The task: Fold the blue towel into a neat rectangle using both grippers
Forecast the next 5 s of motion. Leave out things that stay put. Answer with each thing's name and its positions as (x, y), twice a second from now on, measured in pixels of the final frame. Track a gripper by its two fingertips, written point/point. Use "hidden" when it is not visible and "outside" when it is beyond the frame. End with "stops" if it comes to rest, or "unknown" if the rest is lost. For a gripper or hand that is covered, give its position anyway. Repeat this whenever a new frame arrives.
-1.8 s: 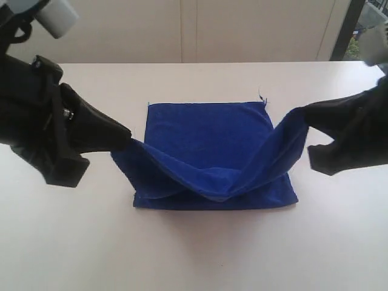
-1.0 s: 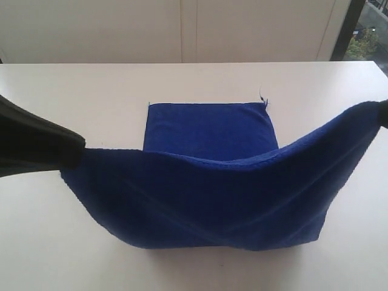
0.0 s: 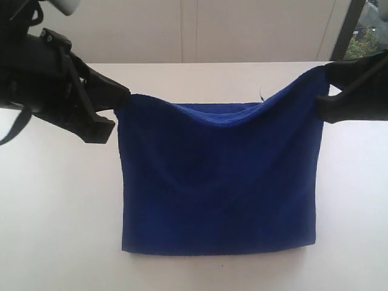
blue towel: (219, 173) (197, 175) (197, 176) (198, 176) (198, 176) (198, 176) (198, 176) (197, 175) (208, 158) (217, 154) (222, 154)
robot's left gripper: (122, 93)/(124, 94) (109, 87)/(112, 88) (114, 84)/(117, 85) (114, 91)/(116, 92) (113, 100)/(115, 101) (113, 100)/(115, 101) (113, 100)/(115, 101) (113, 100)/(115, 101) (113, 99)/(116, 100) (118, 92)/(121, 93) (134, 82)/(136, 83)
robot's right gripper: (329, 70)/(330, 70) (325, 67)/(326, 67) (306, 92)/(306, 92) (230, 136)/(230, 136) (211, 156)/(220, 153) (209, 163)/(219, 161) (217, 154)/(217, 154) (225, 113)/(225, 113) (281, 64)/(281, 63) (312, 61)/(312, 60) (315, 69)/(315, 68)

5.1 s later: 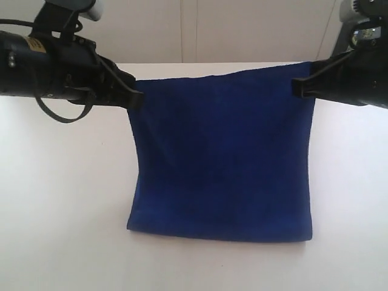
blue towel: (222, 154) (220, 145) (218, 136) (217, 129) (215, 126) (213, 129) (213, 133) (213, 139) (212, 148) (212, 153) (212, 153)
robot's left gripper: (132, 81)/(135, 82) (146, 59)/(148, 60) (138, 54)/(141, 55) (142, 39)/(144, 40) (139, 36)/(141, 36) (147, 44)/(149, 45) (146, 53)/(148, 54) (150, 61)/(152, 62) (152, 70)/(155, 70) (144, 66)/(163, 70) (147, 71)/(149, 71)
robot's right gripper: (313, 70)/(313, 70) (305, 56)/(306, 55) (302, 50)/(302, 49) (302, 43)/(303, 43) (291, 37)/(292, 37) (288, 46)/(288, 46) (280, 55)/(280, 55) (276, 65)/(277, 65) (273, 72)/(274, 72) (267, 73)/(283, 70) (255, 74)/(256, 74)

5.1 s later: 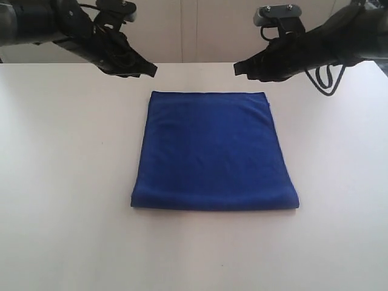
robot's left gripper: (141, 71)/(143, 71) (142, 121)/(144, 121) (154, 175)/(156, 176) (152, 192)/(154, 193) (149, 198)/(151, 198) (148, 199)/(150, 200) (148, 199)/(150, 200) (146, 195)/(147, 196) (137, 174)/(139, 176) (139, 197)/(140, 203) (143, 192)/(146, 211)
robot's right gripper: (250, 75)/(250, 75) (266, 129)/(266, 129) (249, 189)/(249, 189) (247, 195)/(247, 195) (257, 201)/(257, 201) (281, 200)/(281, 200) (290, 199)/(290, 199) (290, 188)/(290, 188) (285, 165)/(285, 165) (287, 210)/(290, 192) (291, 216)/(291, 194)

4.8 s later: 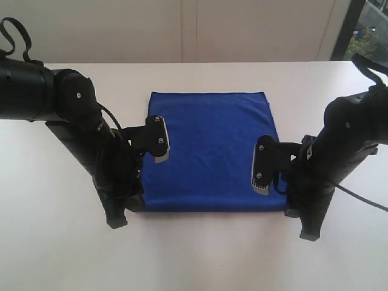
blue towel: (213, 154) (213, 154) (213, 154) (212, 155) (211, 160) (210, 166) (211, 165) (213, 168) (217, 171) (220, 171) (217, 160)
robot's left gripper: (139, 192)/(142, 210) (144, 195)/(146, 215) (145, 207)/(146, 225) (146, 212)/(146, 214) (134, 214)/(134, 217) (121, 224)/(121, 227) (136, 173)/(137, 176) (126, 189)/(126, 192) (129, 175)/(130, 178) (138, 149)/(139, 151) (142, 121)/(143, 123)
robot's right gripper: (290, 216)/(291, 194) (291, 218)/(291, 196) (291, 216)/(291, 196) (291, 207)/(291, 206) (293, 215)/(293, 214) (295, 225)/(295, 224) (301, 165)/(301, 164) (312, 167)/(312, 166) (317, 174)/(317, 173) (314, 139)/(314, 138) (304, 117)/(304, 116)

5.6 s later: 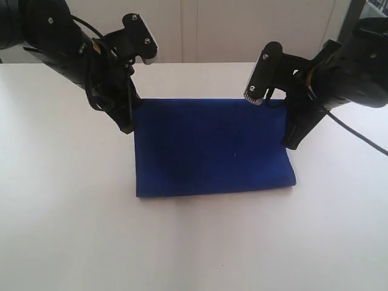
blue towel: (212, 147) (216, 145) (212, 145) (211, 142) (210, 143) (209, 143) (209, 146) (210, 156) stops
robot's left gripper: (137, 102)/(138, 104) (147, 103)/(149, 105) (141, 104)/(142, 106) (136, 99)/(138, 101) (136, 100)/(137, 102) (138, 104)/(140, 106) (139, 101)/(143, 106) (135, 93)/(149, 112) (129, 116)/(130, 117) (123, 158)/(125, 159) (129, 162)/(130, 163)
robot's right gripper: (293, 104)/(293, 103) (290, 99)/(291, 98) (282, 102)/(282, 101) (284, 94)/(284, 93) (281, 98)/(282, 98) (276, 95)/(276, 94) (275, 96)/(277, 93) (271, 102)/(279, 86) (291, 125)/(291, 125) (291, 153)/(291, 153) (292, 163)/(292, 163)

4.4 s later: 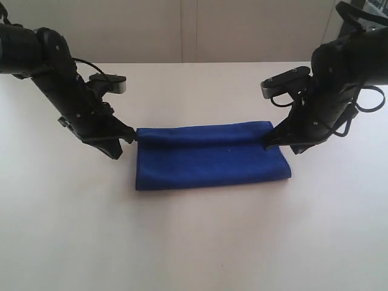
robot's left gripper: (118, 155)/(120, 155) (128, 164)/(130, 164) (130, 161)/(132, 162) (138, 155)/(140, 155) (132, 148)/(133, 149) (136, 144)/(138, 144) (145, 144)/(147, 145) (142, 124)/(144, 124) (143, 126)/(145, 127) (110, 129)/(111, 129) (69, 124)/(71, 124)
robot's right gripper: (295, 149)/(295, 149) (291, 162)/(291, 162) (291, 167)/(291, 167) (280, 175)/(280, 175) (283, 139)/(283, 139) (273, 145)/(273, 145) (268, 147)/(269, 147) (262, 120)/(262, 120) (263, 124)/(263, 124) (291, 127)/(291, 127) (338, 108)/(338, 108)

